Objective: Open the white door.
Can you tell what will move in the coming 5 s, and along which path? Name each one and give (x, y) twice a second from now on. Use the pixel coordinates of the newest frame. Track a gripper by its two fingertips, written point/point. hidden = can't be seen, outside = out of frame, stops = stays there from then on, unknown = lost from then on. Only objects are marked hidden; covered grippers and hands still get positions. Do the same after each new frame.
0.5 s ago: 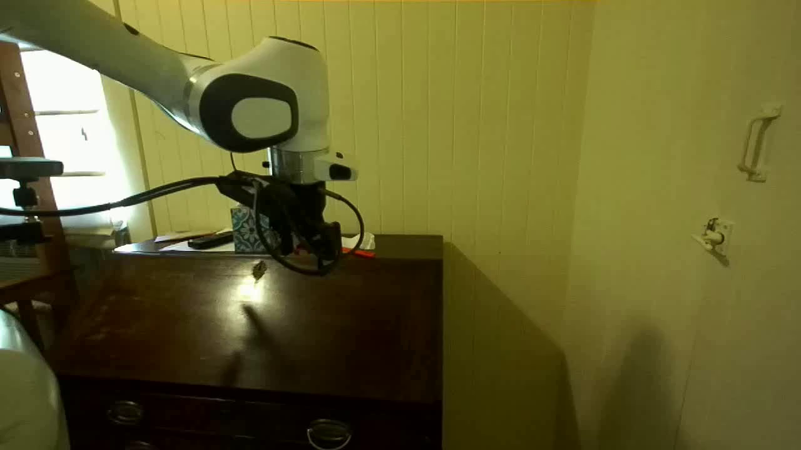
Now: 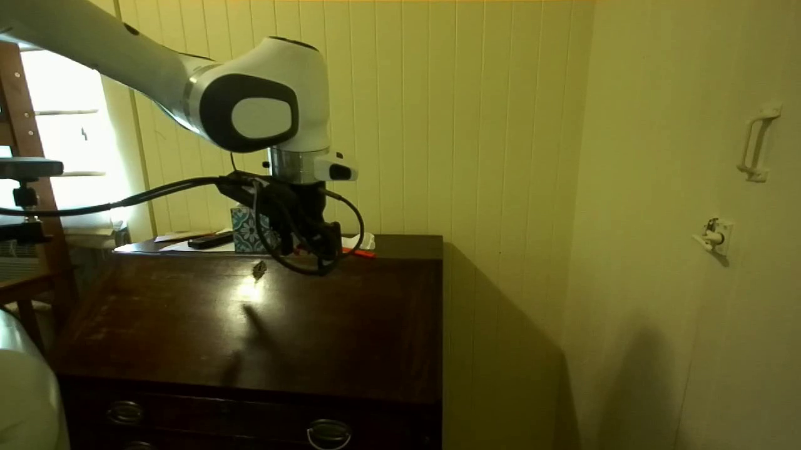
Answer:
gripper: (325, 273)/(292, 255) (388, 247)/(351, 239) (491, 204)/(447, 209) (580, 188)/(527, 194) (579, 188)/(529, 194) (648, 195)/(619, 198) (664, 217)/(664, 217) (668, 220)/(668, 220) (686, 218)/(685, 218) (711, 235)/(711, 235) (714, 250)/(713, 250)

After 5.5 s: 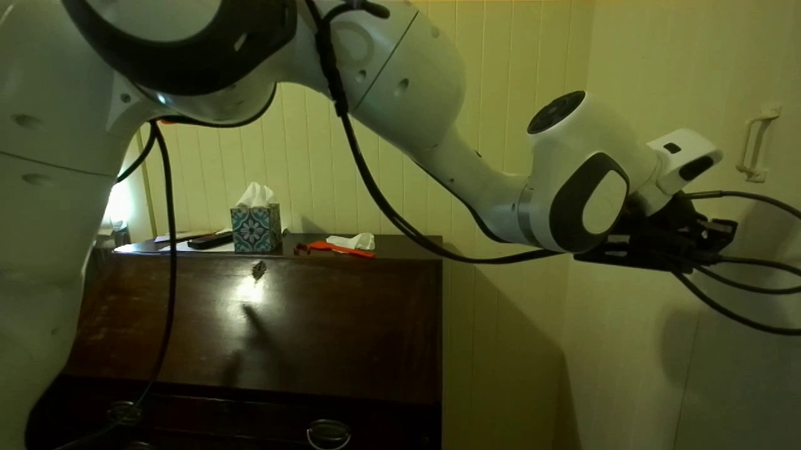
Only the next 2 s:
white door: (758, 240) (753, 240) (745, 240) (735, 238) (727, 238)
gripper: (707, 261)/(706, 261) (672, 285)/(671, 285) (643, 301)/(643, 301) (573, 265)/(564, 263) (461, 214)/(445, 209)

